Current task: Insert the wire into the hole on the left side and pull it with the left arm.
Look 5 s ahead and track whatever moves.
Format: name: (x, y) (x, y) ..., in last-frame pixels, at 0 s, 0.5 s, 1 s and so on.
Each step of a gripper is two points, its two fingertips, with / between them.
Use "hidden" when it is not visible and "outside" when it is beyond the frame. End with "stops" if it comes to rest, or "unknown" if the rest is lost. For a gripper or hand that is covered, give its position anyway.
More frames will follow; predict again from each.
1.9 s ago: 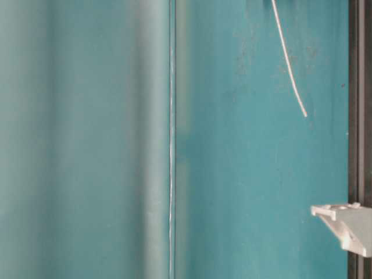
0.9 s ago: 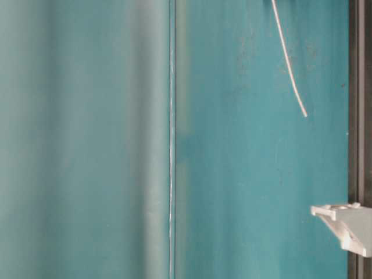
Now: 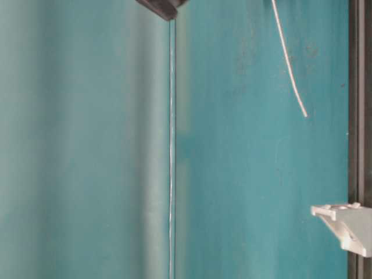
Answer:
white wire: (287, 59) (287, 59) (287, 59) (298, 59) (288, 63) (287, 61) (274, 66) (260, 71) (212, 63) (197, 57) (193, 47)
right gripper: (173, 17)/(183, 3) (216, 37)/(232, 23) (254, 52)/(273, 42) (265, 59)/(286, 49) (275, 62)/(298, 51) (281, 59)/(296, 52) (271, 63)/(282, 58) (260, 66)/(267, 64) (211, 53)/(218, 50) (196, 42)/(203, 40) (193, 23)/(200, 20)

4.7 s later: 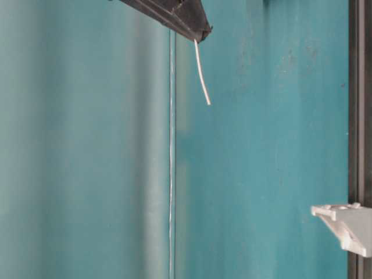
white wire: (198, 55) (204, 46) (249, 53) (297, 68) (313, 72) (329, 76) (338, 81) (339, 90) (341, 99) (342, 104) (345, 112)
right gripper: (196, 40)/(203, 38) (203, 18)/(211, 16) (249, 24)/(257, 23) (298, 47)/(307, 45) (314, 52)/(323, 51) (330, 58)/(339, 56) (341, 66)/(350, 64) (342, 78)/(352, 76) (343, 90)/(353, 89) (344, 97)/(354, 95) (346, 106)/(356, 105)
left gripper: outside outside (215, 266)/(223, 268) (251, 260)/(259, 263) (268, 260)/(277, 263) (285, 259)/(294, 262) (295, 258)/(305, 261) (294, 256)/(303, 259) stops

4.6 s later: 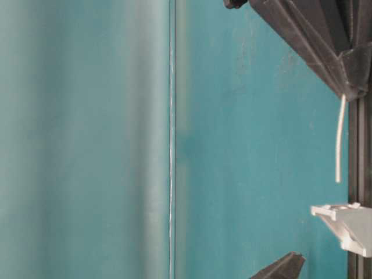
white wire: (342, 106) (346, 113) (349, 121) (349, 129) (349, 143) (349, 157) (350, 168) (350, 180) (351, 183) (351, 183) (352, 179)
right gripper: (345, 99)/(355, 97) (347, 109)/(357, 107) (349, 119)/(359, 118) (349, 128)/(359, 127) (348, 146)/(358, 145) (348, 163)/(358, 163) (349, 179)/(359, 178) (348, 199)/(357, 198) (347, 205)/(357, 205) stops
left gripper: (293, 253)/(302, 257) (293, 253)/(302, 257) (292, 253)/(302, 256) (292, 252)/(302, 256) (298, 253)/(308, 257) (304, 254)/(315, 258) (306, 253)/(316, 257) (311, 246)/(321, 251) (315, 245)/(325, 249) (318, 229)/(328, 234) (325, 239)/(340, 246)

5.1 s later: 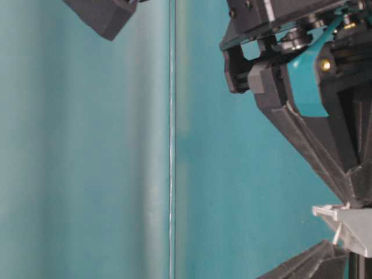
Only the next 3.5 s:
white wire: (352, 177) (351, 177) (350, 177) (347, 177) (345, 177) (346, 182) (349, 186) (349, 194)
right gripper: (348, 205)/(357, 205) (346, 202)/(361, 204) (344, 198)/(364, 202) (340, 190)/(367, 196) (335, 182)/(370, 190) (333, 177)/(371, 186) stops

